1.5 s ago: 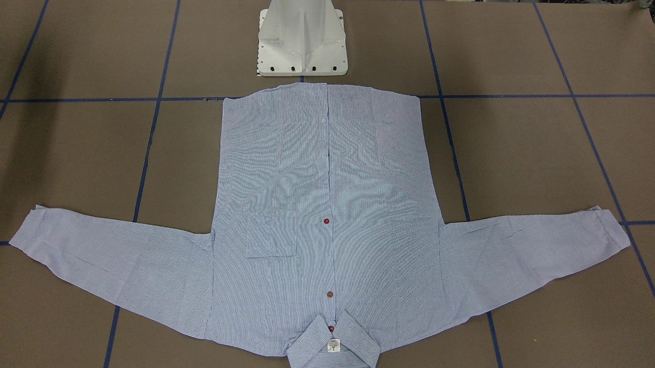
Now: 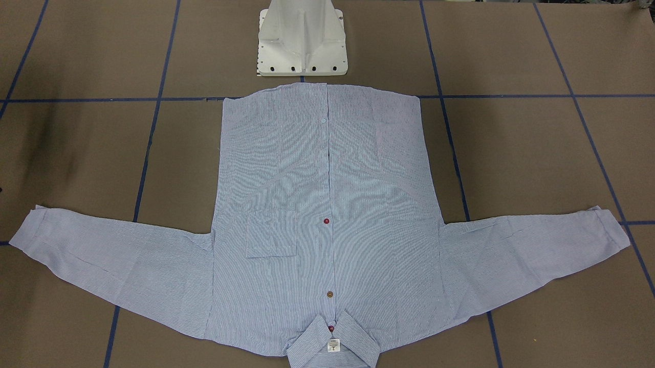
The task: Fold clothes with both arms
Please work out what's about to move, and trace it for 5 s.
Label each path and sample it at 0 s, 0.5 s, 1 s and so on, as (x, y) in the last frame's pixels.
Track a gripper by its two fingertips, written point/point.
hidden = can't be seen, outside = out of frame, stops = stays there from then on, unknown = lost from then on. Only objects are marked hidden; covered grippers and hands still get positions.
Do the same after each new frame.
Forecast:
light blue striped shirt: (323, 231) (323, 231) (323, 231) (323, 231) (323, 231) (323, 231) (325, 231) (335, 230) (344, 229) (351, 228) (354, 227)
robot's right gripper: outside (38, 222)/(6, 222) (37, 219)/(9, 218) (39, 216)/(13, 214) (45, 217)/(24, 216) (38, 218)/(37, 218) (54, 221)/(53, 221) (149, 243)/(148, 243) (268, 241)/(268, 241) (359, 233)/(358, 233) (392, 219)/(391, 219)

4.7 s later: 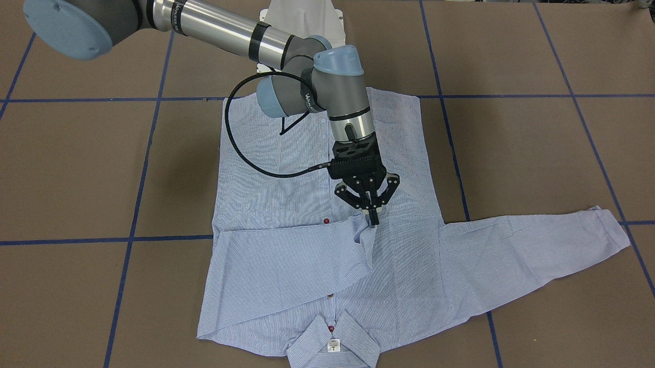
robot's left gripper: outside outside outside outside outside outside (652, 212)/(621, 208) (634, 213)/(609, 210) (616, 213)/(592, 211) (614, 221)/(593, 220) (611, 224)/(596, 224)
robot's right gripper: (376, 224)/(376, 224) (399, 215)/(398, 215) (406, 212)/(373, 211) (323, 248)/(276, 248) (163, 240)/(108, 252) (18, 204)/outside outside outside stops

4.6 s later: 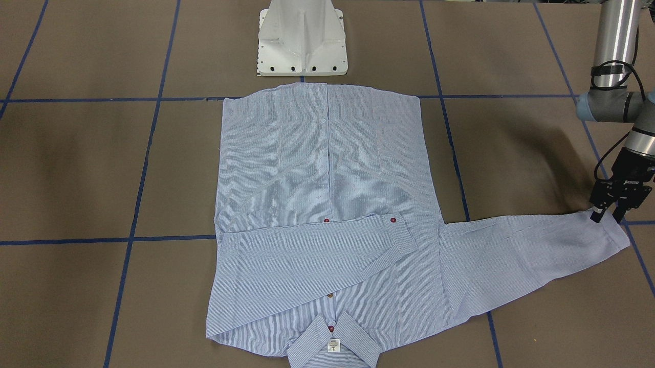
light blue striped shirt: (355, 226) (355, 226) (354, 226) (349, 226) (342, 225) (335, 224) (331, 223) stops
robot's left gripper: (614, 222)/(593, 221) (609, 225)/(597, 224) (592, 224)/(592, 224) (552, 236)/(552, 236) (463, 258)/(462, 258) (360, 250)/(360, 249) (304, 227)/(303, 227) (278, 210)/(277, 209) (283, 203)/(260, 192) (338, 178)/(301, 160) (403, 146)/(366, 128)
robot's right gripper: outside outside outside outside outside outside outside outside outside (107, 159)/(63, 165) (201, 115)/(163, 118)

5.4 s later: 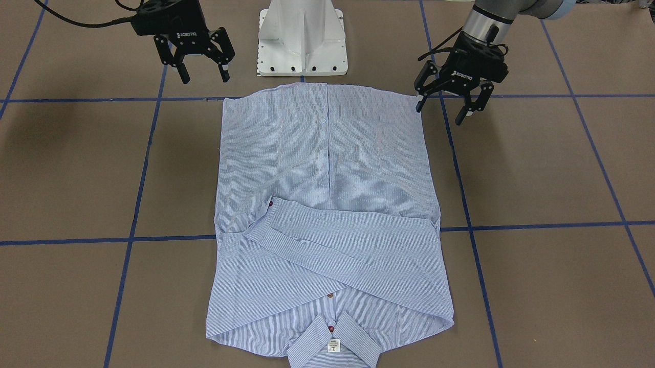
robot's left gripper: (455, 125)/(419, 113) (457, 107)/(427, 100) (441, 101)/(414, 98) (425, 103)/(402, 103) (422, 106)/(405, 105) (421, 105)/(405, 104) (420, 103)/(405, 103) (419, 103)/(407, 103) (413, 103)/(413, 103) (408, 99)/(408, 99) (406, 97)/(405, 97)
robot's right gripper: (226, 82)/(189, 84) (233, 77)/(197, 78) (234, 76)/(198, 78) (234, 76)/(198, 78) (233, 76)/(198, 78) (233, 77)/(197, 79) (233, 77)/(197, 79) (233, 77)/(197, 79) (233, 77)/(197, 79) (231, 82)/(198, 85) (228, 95)/(202, 96)

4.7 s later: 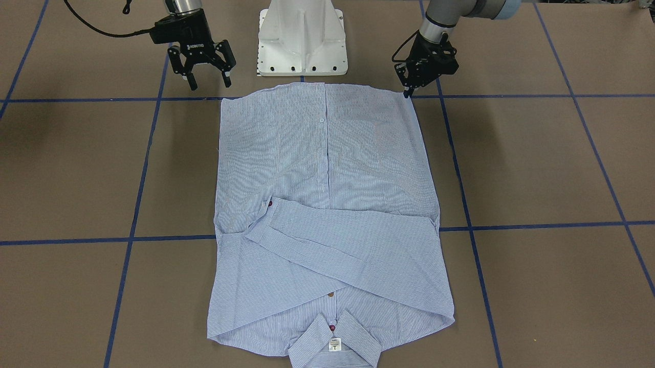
light blue striped shirt: (327, 221) (327, 221) (327, 221) (327, 221) (327, 221) (327, 221) (327, 221) (327, 218) (326, 203) (325, 184) (324, 166)
robot's left gripper: (406, 98)/(406, 98) (406, 97)/(405, 97) (407, 97)/(406, 97) (406, 97)/(406, 97) (406, 97)/(406, 97) (406, 97)/(406, 97) (407, 96)/(406, 96) (404, 91)/(404, 91) (404, 36)/(404, 36) (422, 22)/(422, 22) (428, 102)/(428, 102)
robot's right gripper: (228, 88)/(197, 91) (229, 101)/(214, 102) (231, 106)/(221, 106) (230, 107)/(218, 107) (228, 107)/(215, 107) (233, 107)/(221, 107) (234, 107)/(224, 107) (231, 101)/(231, 101) (218, 52)/(218, 52) (209, 36)/(209, 36) (222, 99)/(222, 99)

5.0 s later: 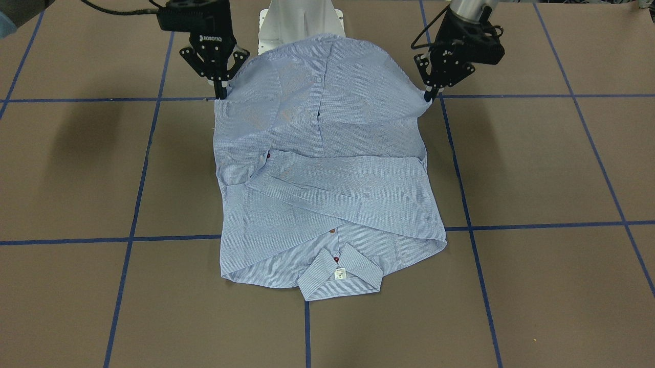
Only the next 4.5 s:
light blue striped shirt: (324, 166) (328, 184) (332, 202) (333, 212) stops
robot's left gripper: (428, 101)/(428, 101) (436, 149)/(436, 149) (441, 178)/(441, 178) (446, 209)/(445, 209) (452, 215)/(452, 215) (460, 214)/(441, 210) (470, 178)/(432, 165) (453, 151)/(419, 141) (437, 146)/(410, 141) (431, 146)/(407, 141)
robot's right gripper: (222, 99)/(222, 99) (220, 168)/(219, 168) (237, 223)/(237, 223) (224, 242)/(224, 242) (219, 246)/(217, 246) (237, 245)/(211, 244) (242, 232)/(198, 234) (239, 229)/(195, 232) stops

